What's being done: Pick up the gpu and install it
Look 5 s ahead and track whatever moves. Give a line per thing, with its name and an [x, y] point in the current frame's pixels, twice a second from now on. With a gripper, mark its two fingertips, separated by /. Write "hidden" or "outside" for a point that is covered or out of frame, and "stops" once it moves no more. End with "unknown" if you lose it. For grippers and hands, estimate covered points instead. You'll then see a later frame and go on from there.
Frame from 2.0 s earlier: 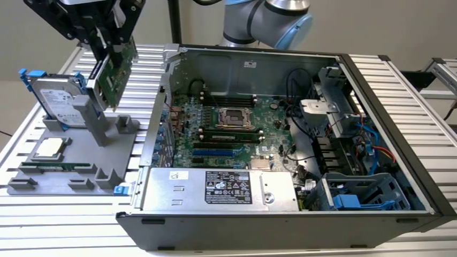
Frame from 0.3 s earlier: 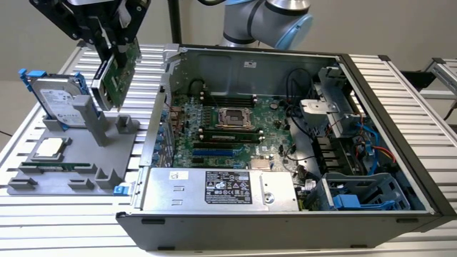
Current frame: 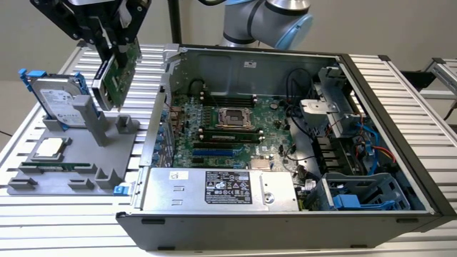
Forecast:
graphics card: [117, 72] [118, 72] [119, 72] [122, 72] [125, 72] [129, 72] [132, 72] [135, 72] [138, 72] [140, 73] [143, 73]
gripper: [115, 63]/[115, 63] [116, 63]/[116, 63] [118, 63]/[118, 63] [120, 63]/[120, 63] [124, 63]/[124, 63] [128, 63]/[128, 63] [131, 63]/[131, 63] [134, 63]/[134, 63] [137, 63]/[137, 63] [139, 63]/[139, 63] [142, 64]/[142, 64]

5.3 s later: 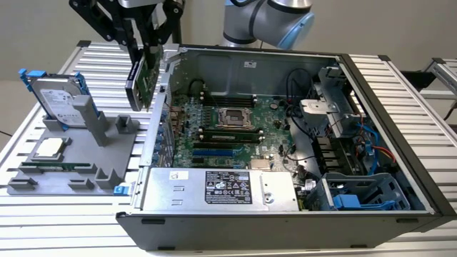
graphics card: [145, 73] [148, 73] [151, 73] [155, 73] [158, 73] [162, 73] [167, 73] [172, 73] [177, 73] [183, 73] [189, 73]
gripper: [144, 64]/[144, 64] [146, 64]/[146, 64] [149, 64]/[149, 64] [153, 64]/[153, 64] [158, 64]/[158, 64] [163, 64]/[163, 64] [168, 64]/[168, 64] [173, 65]/[173, 65] [179, 65]/[179, 65] [184, 65]/[184, 65] [190, 65]/[190, 65]

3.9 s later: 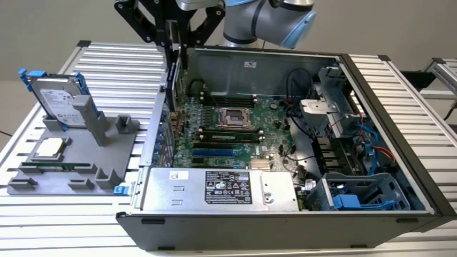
graphics card: [176, 73] [182, 73] [187, 73] [193, 73] [199, 73] [204, 73] [210, 73] [215, 73] [220, 73] [226, 73] [232, 73]
gripper: [178, 65]/[178, 65] [183, 65]/[183, 65] [189, 65]/[189, 65] [194, 65]/[194, 65] [200, 65]/[200, 65] [205, 66]/[205, 66] [211, 66]/[211, 66] [215, 66]/[215, 66] [220, 66]/[220, 66] [225, 66]/[225, 66] [230, 66]/[230, 66]

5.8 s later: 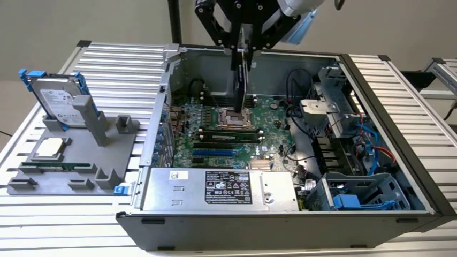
graphics card: [241, 74] [247, 74] [254, 75] [260, 75] [264, 75] [269, 76] stops
gripper: [239, 67]/[239, 67] [246, 67]/[246, 67] [252, 67]/[252, 67] [259, 67]/[259, 67] [265, 68]/[265, 68] stops

